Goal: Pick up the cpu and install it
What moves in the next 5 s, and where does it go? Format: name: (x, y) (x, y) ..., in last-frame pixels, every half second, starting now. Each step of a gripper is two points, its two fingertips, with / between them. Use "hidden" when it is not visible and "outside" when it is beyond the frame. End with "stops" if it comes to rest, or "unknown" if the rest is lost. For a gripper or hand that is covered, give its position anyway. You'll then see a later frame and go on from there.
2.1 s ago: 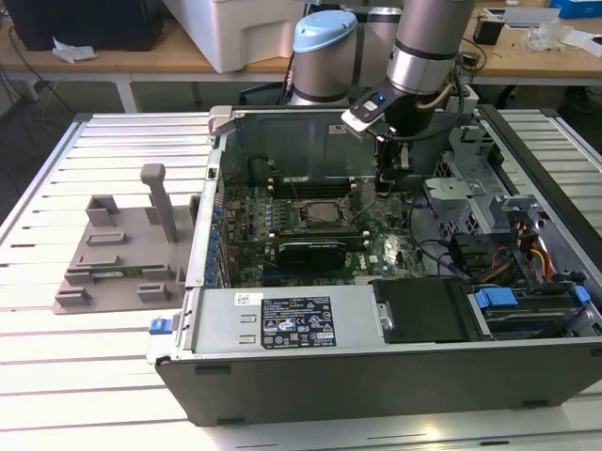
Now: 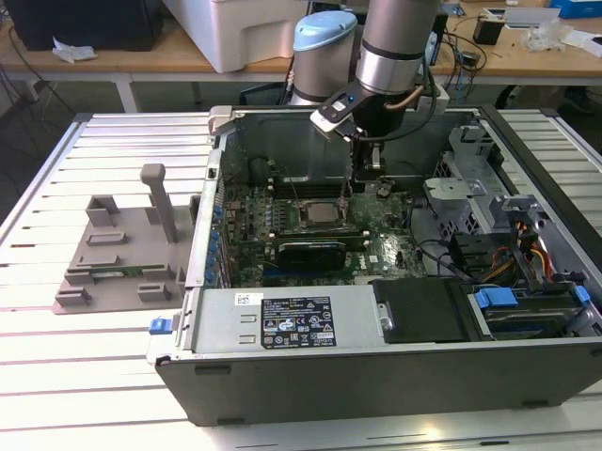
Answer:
hooked metal CPU socket lever: (344, 203) (342, 204) (338, 204) (335, 205) (325, 214) stops
gripper: (356, 190)/(356, 189) (352, 190)/(352, 189) (340, 192)/(340, 191) (323, 198)/(323, 198) (307, 204)/(307, 204) (305, 208)/(305, 208) (310, 203)/(310, 203) (325, 203)/(325, 202) (327, 192)/(327, 192) (328, 180)/(328, 180) (328, 178)/(328, 178)

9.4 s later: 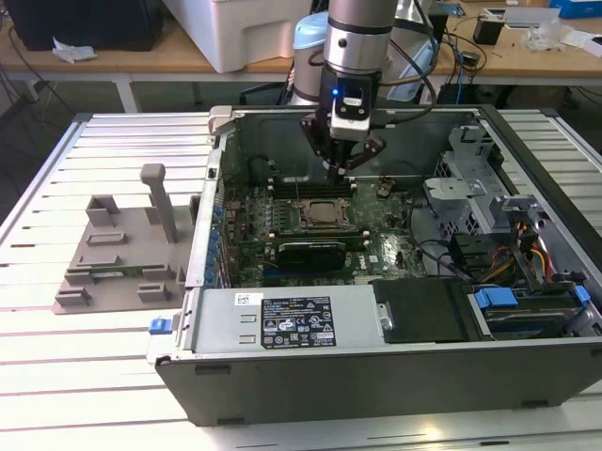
gripper: (334, 183)/(333, 183) (334, 180)/(333, 180) (334, 180)/(334, 180) (335, 181)/(334, 181) (335, 181)/(335, 181) (336, 181)/(336, 181) (337, 181)/(336, 181) (335, 179)/(335, 179) (321, 179)/(320, 179) (305, 180)/(304, 180) (289, 179)/(288, 179)

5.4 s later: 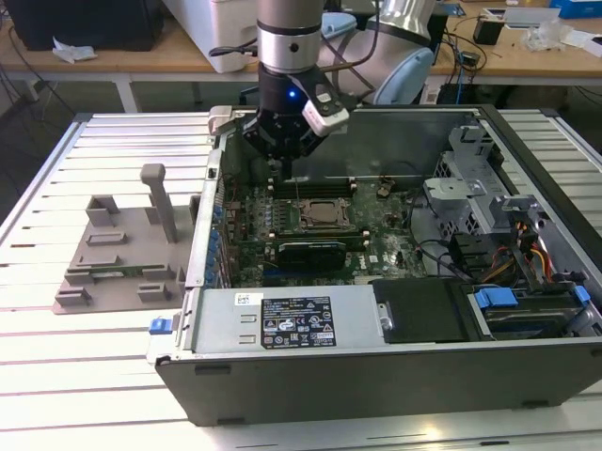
thin metal CPU socket lever: (297, 190) (307, 190) (316, 191) (318, 191) (318, 191) (318, 191) (318, 191) (319, 193) (320, 195) stops
gripper: (286, 176)/(285, 176) (288, 171)/(288, 171) (300, 171)/(300, 171) (302, 177)/(302, 177) (306, 182)/(306, 182) (308, 187)/(308, 187) (313, 190)/(313, 190) (318, 191)/(318, 191) (322, 193)/(322, 193) (325, 194)/(324, 194) (326, 196)/(326, 196)

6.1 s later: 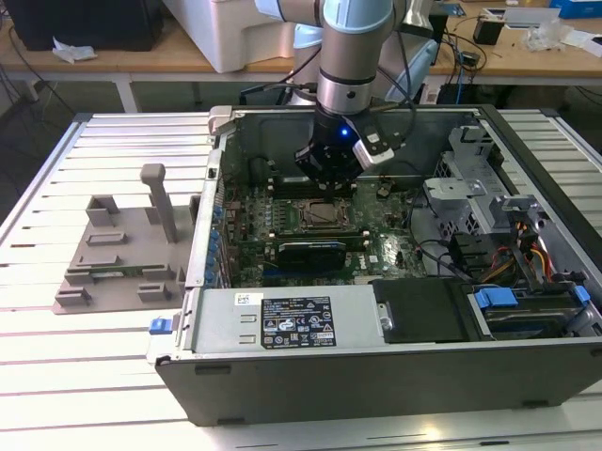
gripper: (328, 198)/(327, 198) (331, 197)/(331, 197) (331, 197)/(331, 197) (333, 196)/(332, 196) (335, 208)/(334, 208) (336, 212)/(336, 212) (338, 197)/(338, 197) (340, 186)/(340, 186) stops

